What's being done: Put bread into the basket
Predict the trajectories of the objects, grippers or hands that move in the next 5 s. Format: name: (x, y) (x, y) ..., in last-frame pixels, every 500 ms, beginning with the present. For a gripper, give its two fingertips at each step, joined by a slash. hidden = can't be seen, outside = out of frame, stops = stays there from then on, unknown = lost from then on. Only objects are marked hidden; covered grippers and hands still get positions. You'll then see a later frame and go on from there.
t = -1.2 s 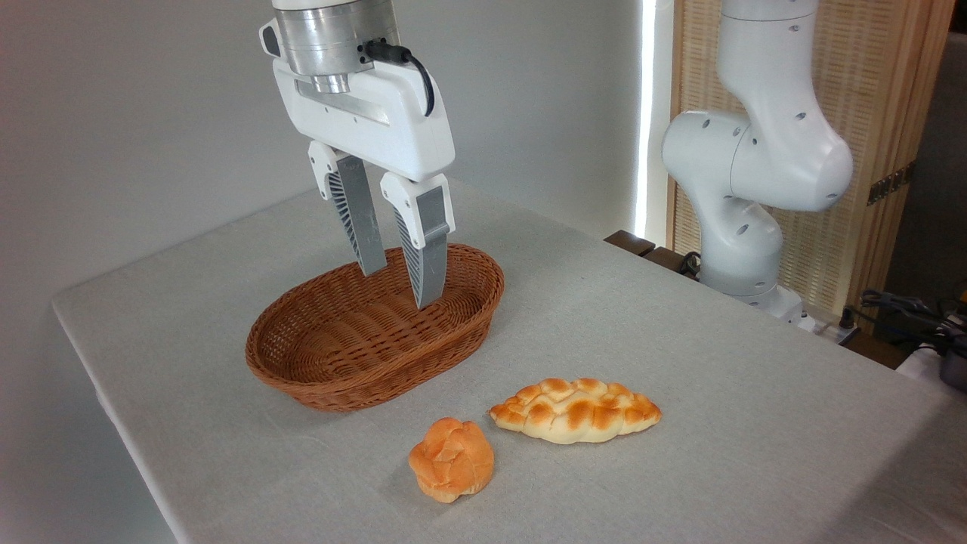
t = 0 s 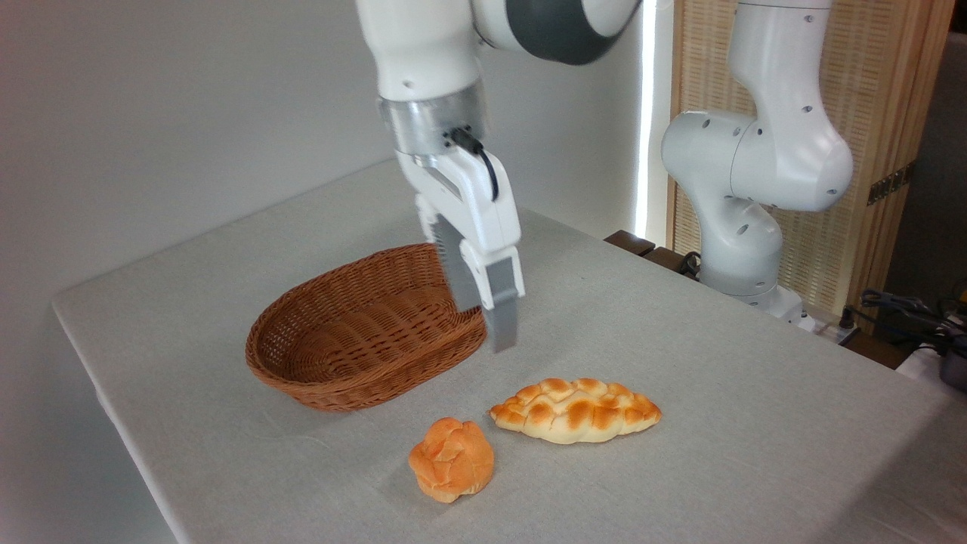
round orange muffin: (452, 459) (452, 459) (452, 462) (451, 466) (444, 456) (409, 387) (352, 298) (330, 328) (334, 348) stops
robot gripper: (505, 348)/(468, 308) (495, 418)/(471, 369) (460, 466)/(446, 417) (454, 484)/(447, 442) (445, 469)/(440, 445) (413, 395)/(402, 375) (358, 303)/(338, 284) (336, 335)/(315, 315) (335, 355)/(308, 330) (352, 341)/(316, 310) (379, 316)/(336, 283)

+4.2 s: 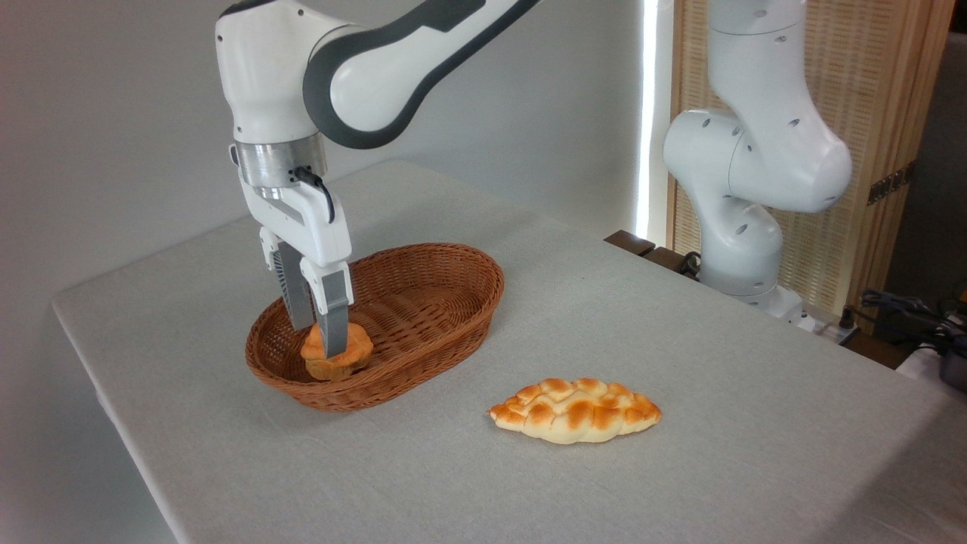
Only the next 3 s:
robot gripper: (335, 355)/(304, 326) (363, 331)/(324, 299) (391, 307)/(344, 272) (413, 287)/(360, 251) stops

